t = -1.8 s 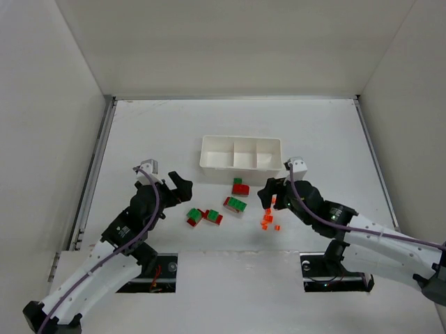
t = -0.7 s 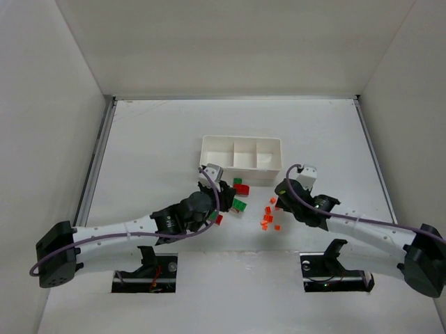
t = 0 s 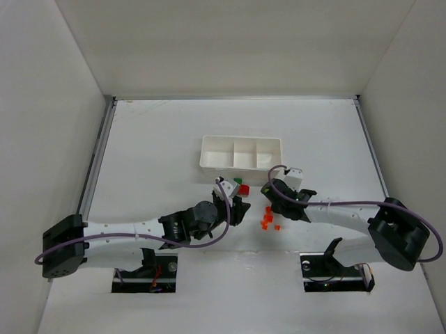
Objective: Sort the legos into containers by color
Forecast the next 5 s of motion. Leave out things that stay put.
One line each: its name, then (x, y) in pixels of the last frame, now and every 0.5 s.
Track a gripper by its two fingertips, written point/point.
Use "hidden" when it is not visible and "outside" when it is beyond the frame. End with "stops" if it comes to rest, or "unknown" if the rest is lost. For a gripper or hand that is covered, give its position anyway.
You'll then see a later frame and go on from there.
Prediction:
oblong orange lego: (268, 210) hidden hidden hidden hidden hidden hidden hidden hidden hidden (252, 162)
robot's left gripper: (242, 198)/(250, 203) (258, 207)/(269, 215) (267, 205)/(276, 209) (265, 207)/(273, 210) (267, 206)/(271, 208) (259, 184)/(263, 185) (221, 162)/(225, 162) (222, 161)/(227, 161) (244, 152)/(249, 152) (245, 155)/(254, 156) (247, 181)/(256, 183)
robot's right gripper: (276, 204)/(279, 205) (295, 181)/(298, 183) (302, 181)/(305, 183) (299, 181)/(302, 183) (299, 181)/(302, 183) (291, 175)/(294, 176) (247, 151)/(251, 151) (243, 145)/(251, 146) (279, 176)/(288, 180) (282, 194)/(290, 197) (279, 198)/(285, 200)

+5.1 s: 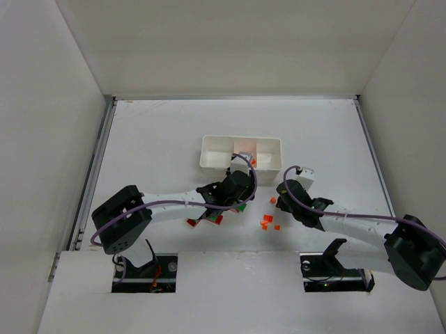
robot's left gripper: (246, 184)/(255, 186) (253, 189)/(265, 192) (264, 196)/(276, 201) (267, 199)/(277, 204) (272, 198)/(276, 200) (258, 183)/(262, 184) (227, 164)/(232, 164) (234, 158)/(239, 158) (240, 153)/(248, 154) (242, 171)/(250, 172) (240, 197)/(247, 200)
robot's right gripper: (279, 199)/(284, 200) (282, 199)/(284, 199) (300, 182)/(303, 183) (303, 180)/(305, 181) (303, 179)/(305, 181) (285, 167)/(287, 168) (250, 148)/(253, 148) (260, 151)/(263, 152) (270, 197)/(277, 198) (268, 215)/(274, 216) (269, 218)/(274, 219)

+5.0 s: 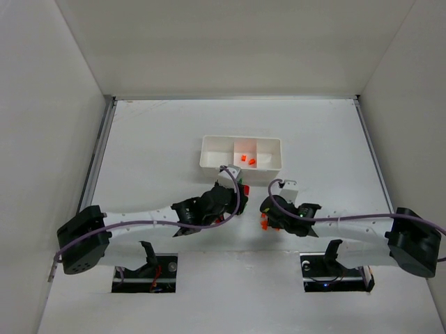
robot's left gripper: (240, 194)/(247, 197) (244, 212)/(252, 218) (257, 220)/(264, 225) (261, 226)/(268, 230) (266, 225)/(270, 227) (261, 224)/(264, 227) (242, 190)/(247, 191) (229, 170)/(233, 170) (237, 154)/(242, 154) (240, 156)/(249, 157) (245, 187)/(253, 190)
robot's right gripper: (269, 218)/(274, 218) (269, 217)/(271, 217) (283, 194)/(284, 195) (285, 191)/(286, 192) (284, 190)/(286, 190) (285, 188)/(287, 189) (257, 162)/(259, 162) (246, 146)/(253, 147) (271, 191)/(277, 192) (277, 219)/(285, 220) (276, 226)/(282, 227)

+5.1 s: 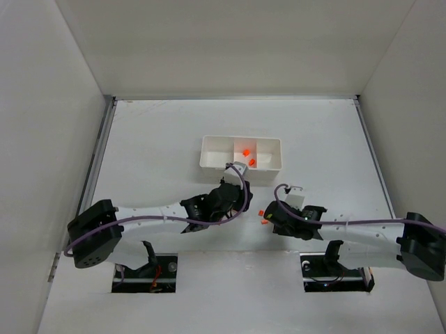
robot's left gripper: (244, 191)/(252, 194) (246, 206)/(255, 210) (259, 209)/(267, 214) (259, 211)/(266, 215) (261, 207)/(265, 209) (239, 191)/(243, 192) (221, 174)/(225, 174) (234, 159)/(239, 159) (240, 154)/(246, 155) (231, 160)/(239, 161) (215, 176)/(222, 177)
robot's right gripper: (276, 226)/(281, 227) (275, 221)/(278, 222) (288, 206)/(290, 207) (288, 205)/(290, 207) (288, 204)/(291, 205) (261, 161)/(264, 161) (242, 148)/(249, 150) (256, 179)/(261, 180) (259, 215)/(273, 215) (263, 220)/(272, 219) (260, 219)/(266, 218)

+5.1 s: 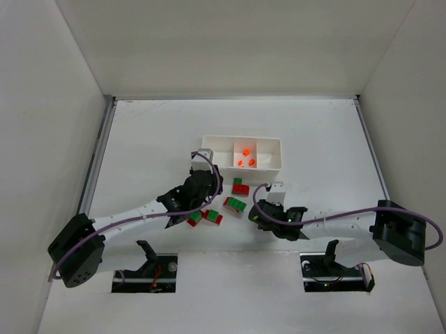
long green lego plate: (237, 204) (237, 204) (237, 204) (237, 204) (237, 204) hidden hidden (246, 184) (249, 175) (248, 168) (241, 165)
rounded red lego with flower print: (232, 205) (232, 205) (232, 205) (232, 205) (232, 205) (232, 205) (235, 198) (239, 187) (241, 174) (239, 167) (233, 163)
robot's left gripper: (214, 176)/(222, 177) (212, 178)/(220, 179) (207, 178)/(217, 178) (203, 182)/(213, 183) (203, 182)/(213, 182) (209, 176)/(219, 175) (206, 179)/(216, 178) (207, 175)/(219, 173) (220, 166)/(230, 161) (228, 168)/(234, 161) (228, 166)/(232, 159)
robot's right gripper: (260, 219)/(266, 219) (263, 224)/(265, 224) (257, 186)/(258, 186) (245, 151)/(250, 152) (234, 184)/(244, 180) (230, 211)/(244, 201) (230, 208)/(237, 202) (238, 189)/(245, 186) (244, 178)/(249, 179) (244, 170)/(248, 172) (236, 165)/(238, 168)

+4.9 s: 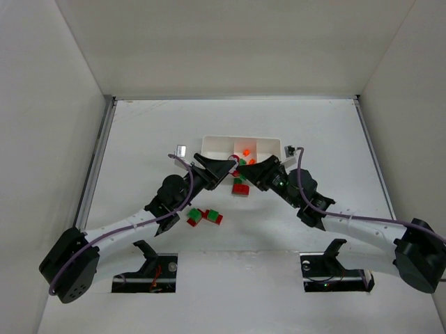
long green lego plate: (242, 166) (239, 164) (238, 164) (237, 165) (234, 165) (232, 165) (235, 156) (222, 148) (215, 157) hidden hidden
rounded red lego with flower print: (234, 166) (231, 162) (230, 162) (228, 162) (224, 162) (223, 162) (209, 163) (204, 172) (207, 174) (242, 168) (259, 163)
robot's left gripper: (229, 168)/(234, 161) (228, 165)/(232, 158) (228, 161)/(230, 157) (226, 160)/(228, 156) (222, 161)/(223, 157) (222, 161)/(223, 156) (206, 162)/(207, 158) (200, 168)/(203, 165) (201, 173)/(205, 171) (234, 166)/(240, 165) (264, 148)/(272, 148)
robot's right gripper: (237, 167)/(240, 170) (232, 163)/(234, 166) (233, 164)/(234, 168) (232, 165)/(234, 171) (233, 169)/(234, 172) (229, 171)/(230, 174) (239, 163)/(240, 166) (219, 151)/(224, 154) (217, 152)/(227, 156) (274, 153)/(277, 154) (292, 166)/(299, 170)

